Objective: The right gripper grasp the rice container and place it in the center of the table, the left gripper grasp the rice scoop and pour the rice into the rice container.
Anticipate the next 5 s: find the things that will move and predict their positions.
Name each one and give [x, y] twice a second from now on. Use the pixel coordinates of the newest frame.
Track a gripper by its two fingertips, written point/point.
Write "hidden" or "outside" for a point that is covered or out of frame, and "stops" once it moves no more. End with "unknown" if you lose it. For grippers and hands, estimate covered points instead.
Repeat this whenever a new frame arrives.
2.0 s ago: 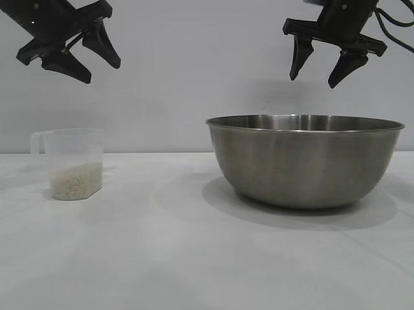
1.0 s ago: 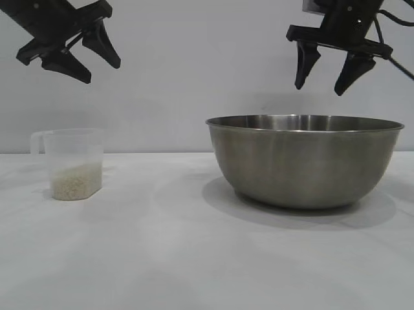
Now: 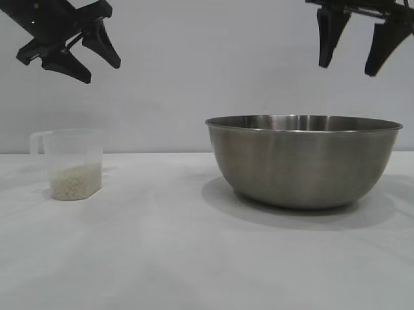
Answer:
steel bowl: [304, 160] [304, 160] [290, 160] [264, 161] [228, 166] stops
right gripper: [323, 67]/[370, 76] [332, 122]/[384, 130] [336, 148]/[374, 154] [336, 152]/[344, 154] [302, 150]/[315, 153] [288, 114]/[332, 125] [351, 54]/[398, 59] outside outside outside outside

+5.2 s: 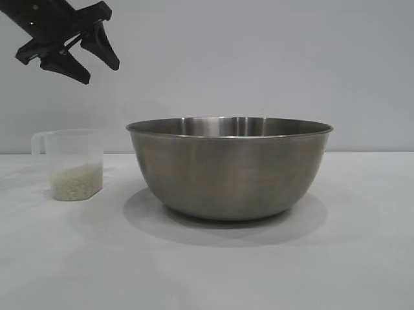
left gripper: [88, 82]/[118, 68] [89, 81]/[119, 68] [89, 38]/[116, 25] [19, 5]/[38, 2] outside outside outside outside outside outside [28, 149]/[38, 134]

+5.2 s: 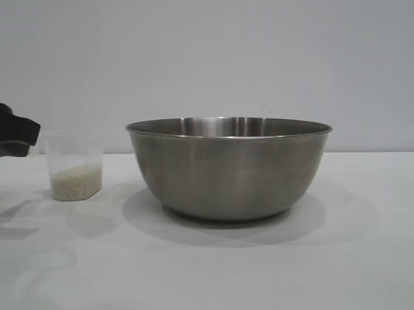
clear plastic measuring cup: [72, 163] [73, 164] [74, 164] [74, 164] [93, 161] [106, 118] [130, 67] [169, 49] [196, 43] [196, 43] [203, 36]
left gripper: [28, 149]/[38, 134] [35, 149]/[45, 138] [42, 149]/[52, 142] [49, 149]/[59, 146] [76, 149]/[83, 150] [91, 100]/[97, 103] [125, 41]/[129, 41] [173, 16]/[176, 12] [210, 6]/[211, 0] [216, 7]/[217, 0] [225, 4]/[223, 0]

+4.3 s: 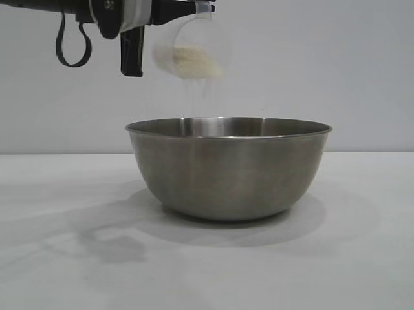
clear plastic measuring cup: [193, 45] [201, 39] [208, 32] [215, 23] [199, 13] [186, 5] hidden [75, 52] [67, 107] [72, 151] [73, 163]
left gripper: [213, 8]/[214, 0] [222, 5]/[221, 0] [230, 2]/[228, 0] [238, 0]/[234, 0] outside outside outside [95, 39]/[102, 41] [81, 89]/[88, 91] [83, 131]/[90, 132] [84, 139]/[91, 140]

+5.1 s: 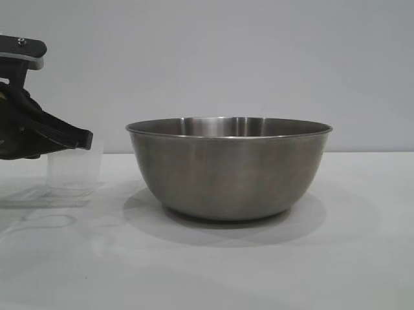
left gripper: [84, 139]/[91, 140] [59, 152]/[79, 157] [36, 159]/[59, 157] [27, 145]/[39, 123] [32, 109]/[48, 86] [37, 71]/[76, 63] outside outside outside outside outside

